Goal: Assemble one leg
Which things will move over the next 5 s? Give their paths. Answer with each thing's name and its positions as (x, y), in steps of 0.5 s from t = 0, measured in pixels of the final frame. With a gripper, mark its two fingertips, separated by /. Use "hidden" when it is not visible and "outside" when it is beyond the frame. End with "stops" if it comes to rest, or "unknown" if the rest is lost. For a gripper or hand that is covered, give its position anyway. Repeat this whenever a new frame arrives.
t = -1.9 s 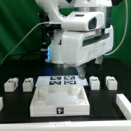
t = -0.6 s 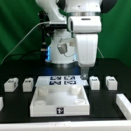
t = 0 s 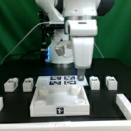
white square tabletop: (60, 101) (60, 101) (60, 101) (60, 101) (60, 102) (59, 103) (61, 103) (81, 107) (94, 110) (96, 111) (96, 111)
gripper: (81, 80)/(78, 73) (54, 87)/(52, 79) (56, 88)/(55, 80) (58, 95)/(58, 87) (58, 94)/(58, 89) (58, 92)/(58, 91) (58, 92)/(58, 91) (74, 96)/(74, 95) (89, 100)/(89, 99) (89, 100)/(88, 99) (90, 105)/(87, 95)

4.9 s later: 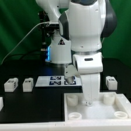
gripper: (89, 104)/(87, 95) (89, 105)/(87, 94) (91, 96)/(91, 86) (105, 81)/(114, 74) (106, 80)/(122, 75) (107, 83)/(126, 80) (107, 79)/(125, 78) (107, 79)/(125, 78) (108, 80)/(126, 79) (107, 82)/(123, 81) (109, 82)/(121, 81)

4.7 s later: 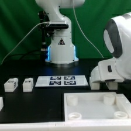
white table leg with tags: (112, 83) (113, 83) (114, 83) (115, 75) (115, 56) (118, 46) (124, 43) (129, 40) (126, 53) (129, 66) (124, 78)
gripper: (107, 82)/(123, 81) (111, 82)/(119, 81) (111, 82)/(119, 81) (112, 72)/(120, 71) (110, 49)/(118, 48) (109, 47)/(118, 46) (111, 35)/(121, 34) (124, 39)/outside (120, 52)/outside (123, 64)/outside (119, 76)/(130, 74)

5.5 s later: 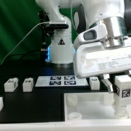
white table leg with tags: (122, 94) (122, 100) (122, 101) (121, 101) (122, 102) (123, 102) stops
gripper: (116, 93)/(127, 91) (116, 98)/(127, 96) (115, 100)/(126, 98) (115, 99)/(126, 97) (115, 100)/(127, 99) (116, 101)/(128, 100) (110, 102)/outside (109, 102)/outside (109, 101)/outside (110, 75)/outside (105, 77)/outside

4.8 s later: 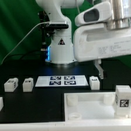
white table leg with tags: (123, 103) (123, 103) (123, 103) (123, 103) (119, 102) (120, 102) (122, 103) (123, 103) (123, 103) (123, 103) (124, 101)
gripper: (107, 77)/outside (104, 78)/outside (104, 93)/outside (105, 100)/outside (112, 99)/(125, 99) (116, 99)/(128, 103) (118, 99)/(124, 104) (117, 96)/(129, 106) (113, 96)/outside (115, 99)/outside (118, 99)/outside

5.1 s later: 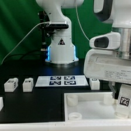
white table leg with tags: (125, 101) (122, 102) (121, 102) (121, 102) (121, 102) (122, 102) (122, 102) (122, 103) stops
gripper: (120, 99)/outside (117, 100)/(127, 104) (118, 99)/(123, 103) (113, 97)/(130, 104) (108, 100)/outside (113, 100)/outside (118, 100)/(130, 102) (116, 101)/(125, 104) (114, 100)/(128, 106) (112, 99)/(130, 107) (107, 103)/(130, 109)

